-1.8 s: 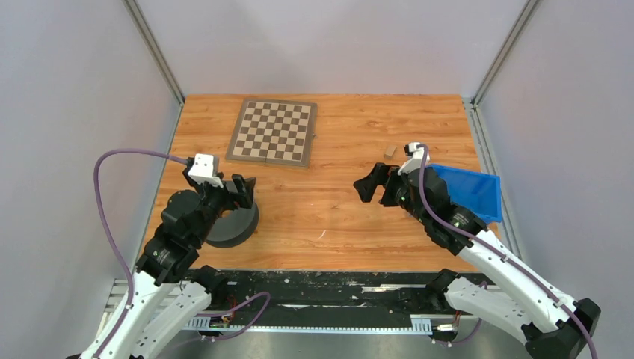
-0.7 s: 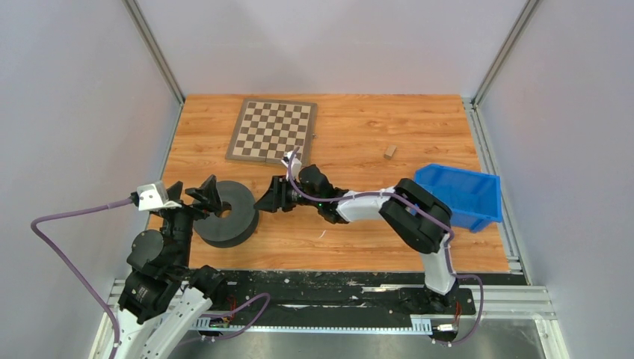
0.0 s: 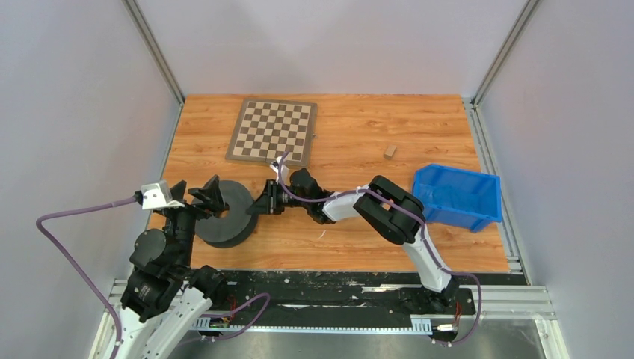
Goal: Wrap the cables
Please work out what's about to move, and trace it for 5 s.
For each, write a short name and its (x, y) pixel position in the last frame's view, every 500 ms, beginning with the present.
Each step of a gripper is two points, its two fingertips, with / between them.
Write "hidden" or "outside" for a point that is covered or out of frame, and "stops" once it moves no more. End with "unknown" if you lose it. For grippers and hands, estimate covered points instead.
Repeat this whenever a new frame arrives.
dark grey spool: (227, 214) (276, 195) (306, 184) (308, 188) (304, 192) stops
robot's left gripper: (185, 180)/(216, 174) (203, 175)/(234, 173) (239, 183)/(264, 187) (244, 188)/(271, 186) (240, 191)/(262, 183) (245, 186)/(266, 179) (258, 175)/(278, 176) (262, 183)/(282, 187) (257, 182)/(278, 185) stops
robot's right gripper: (248, 209)/(250, 209) (284, 188)/(285, 188) (319, 184)/(320, 184) (304, 181)/(305, 181) (292, 187)/(296, 187) (286, 187)/(296, 185) (339, 147)/(352, 147) (445, 169)/(456, 178) (442, 190)/(453, 201) (442, 203)/(443, 204) (459, 177)/(459, 178)

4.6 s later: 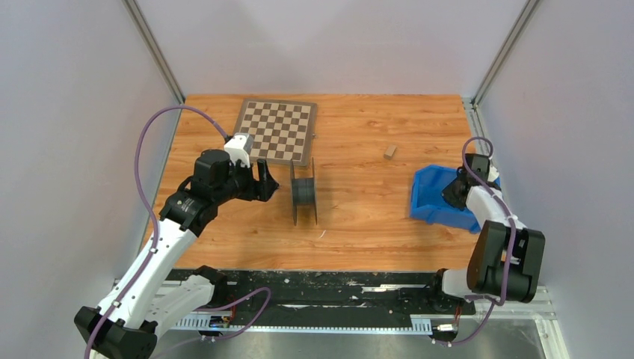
thin blue cable: hidden hidden (451, 154) (428, 140) (375, 164) (333, 193) (326, 210) (324, 213) (324, 213) (323, 213) (326, 203)
robot's left gripper: (256, 181)/(278, 185) (256, 181)/(277, 185) (256, 181)/(277, 185) (251, 179)/(275, 184) (260, 165)/(280, 181) (282, 163)/(293, 181) (299, 177)/(305, 196) (304, 189)/(304, 189) (303, 183)/(303, 183) (299, 179)/(299, 179) (286, 186)/(297, 189)
robot's right gripper: (446, 198)/(447, 199) (462, 173)/(463, 173) (463, 150)/(464, 150) (434, 113)/(435, 112) (380, 132)/(380, 131) (330, 188)/(330, 188) (317, 201)/(317, 200) (317, 204)/(317, 199) (307, 204)/(315, 191) (317, 188)/(318, 188) (327, 180)/(328, 180)

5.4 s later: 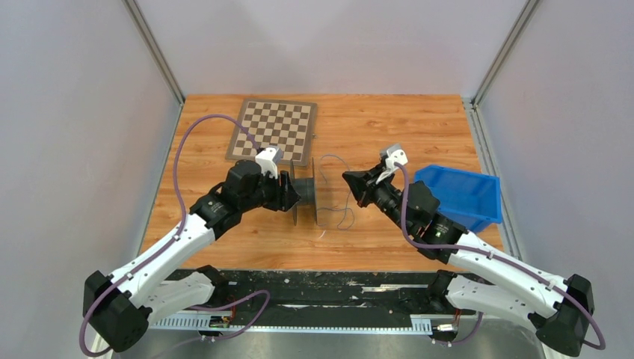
dark grey spool: (304, 192) (308, 197) (305, 202) (309, 208) (311, 212) (310, 215) (304, 225) (307, 220) (302, 187) (305, 188) (307, 190)
thin blue cable: (335, 194) (337, 196) (331, 196) (324, 198) (324, 198) (324, 201) (325, 205) (338, 187) (355, 183) (365, 173) (358, 176)
robot's left gripper: (289, 194)/(300, 197) (289, 194)/(291, 195) (286, 192)/(295, 196) (292, 195)/(293, 195) (288, 187)/(298, 192) (287, 194)/(299, 200) (291, 202)/(298, 205) (296, 200)/(296, 200) (296, 168)/(296, 168) (298, 170)/(298, 170) (299, 172)/(304, 176)
robot's right gripper: (343, 174)/(344, 174) (341, 179)/(342, 178) (328, 172)/(328, 171) (312, 174)/(313, 173) (314, 175)/(315, 175) (323, 182)/(324, 182) (324, 192)/(325, 191) (343, 173)/(344, 172) (379, 153)/(380, 153) (405, 126)/(406, 126) (359, 156)/(360, 155)

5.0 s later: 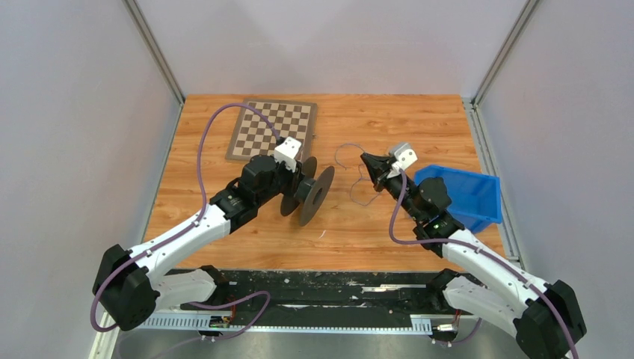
dark grey spool: (307, 189) (305, 191) (303, 193) (300, 198) (299, 200) (297, 203) (295, 205) (293, 206) (289, 212) (283, 220) (281, 223)
thin blue cable: (359, 176) (352, 184) (351, 183) (350, 183) (350, 183) (335, 188) (320, 193) (311, 195) stops
robot's left gripper: (299, 172)/(304, 175) (295, 175)/(304, 180) (291, 175)/(303, 181) (294, 177)/(299, 179) (295, 177)/(299, 179) (284, 164)/(302, 173) (249, 176)/(270, 181) (253, 195)/(274, 201) (263, 188)/(284, 195) (267, 191)/(282, 195) (271, 197)/(279, 199)
robot's right gripper: (361, 155)/(362, 155) (350, 159)/(351, 159) (348, 158)/(349, 157) (347, 159)/(348, 158) (347, 159)/(348, 158) (335, 157)/(336, 156) (294, 179)/(295, 178) (298, 180)/(299, 179) (299, 180)/(300, 179) (301, 185)/(302, 184) (299, 191)/(299, 191)

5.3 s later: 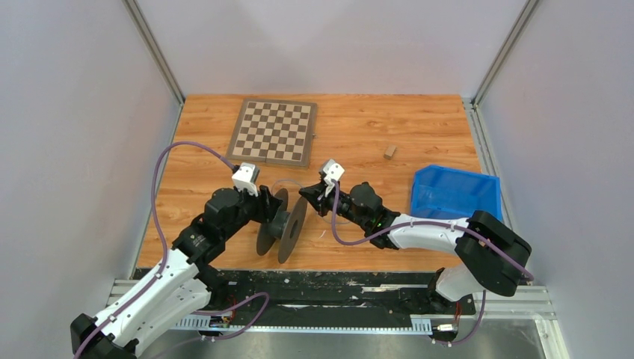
dark grey spool: (281, 224) (281, 224) (281, 224) (279, 226) (277, 228) (276, 230) (276, 231) (275, 230) (272, 225) (262, 205) (262, 202)
thin blue cable: (312, 199) (313, 200) (313, 200) (312, 203) (311, 206) (311, 209) (311, 209) (309, 207) (304, 203) (283, 213) (272, 212)
robot's left gripper: (270, 197)/(282, 200) (270, 197)/(283, 200) (272, 195)/(284, 199) (277, 194)/(281, 195) (277, 196)/(280, 197) (274, 203)/(280, 205) (274, 206)/(279, 208) (278, 210)/(278, 210) (268, 196)/(268, 196) (252, 178)/(252, 178) (246, 173)/(246, 173)
robot's right gripper: (299, 192)/(300, 191) (300, 192)/(301, 191) (301, 191)/(301, 191) (299, 192)/(300, 191) (302, 199)/(303, 199) (304, 205)/(305, 205) (305, 208)/(305, 207) (306, 205)/(307, 204) (318, 201)/(325, 192) (316, 223)/(329, 200) (294, 254)/(298, 230)

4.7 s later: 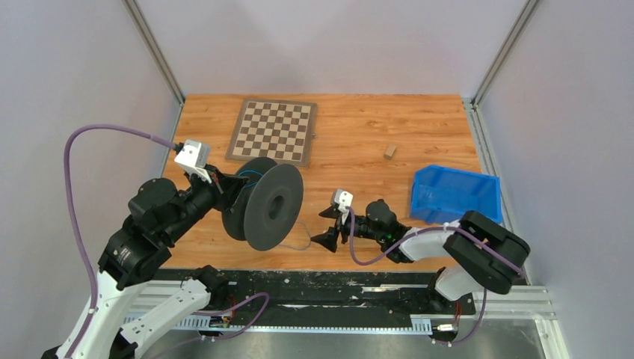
dark grey spool: (262, 203) (262, 200) (263, 198) (264, 196) (262, 191) (264, 188) (272, 203) (279, 217) (285, 219) (291, 200) (292, 189)
thin blue cable: (275, 214) (270, 210) (267, 208) (269, 208) (268, 206) (262, 209) (268, 203) (277, 198) (287, 198) stops
robot's left gripper: (249, 176)/(249, 176) (246, 172)/(246, 172) (247, 171)/(247, 171) (249, 171)/(249, 171) (240, 165)/(240, 165) (244, 167)/(244, 167) (258, 182)/(258, 182) (269, 192)/(269, 192) (277, 198)/(277, 198) (271, 180)/(271, 180) (263, 175)/(263, 175)
robot's right gripper: (310, 238)/(318, 215) (289, 254)/(293, 231) (291, 239)/(298, 219) (301, 238)/(305, 227) (308, 234)/(309, 233) (274, 233)/(274, 232) (263, 170)/(264, 169) (299, 122)/(300, 121) (326, 140)/(327, 140) (340, 184)/(340, 184) (327, 220)/(328, 218)

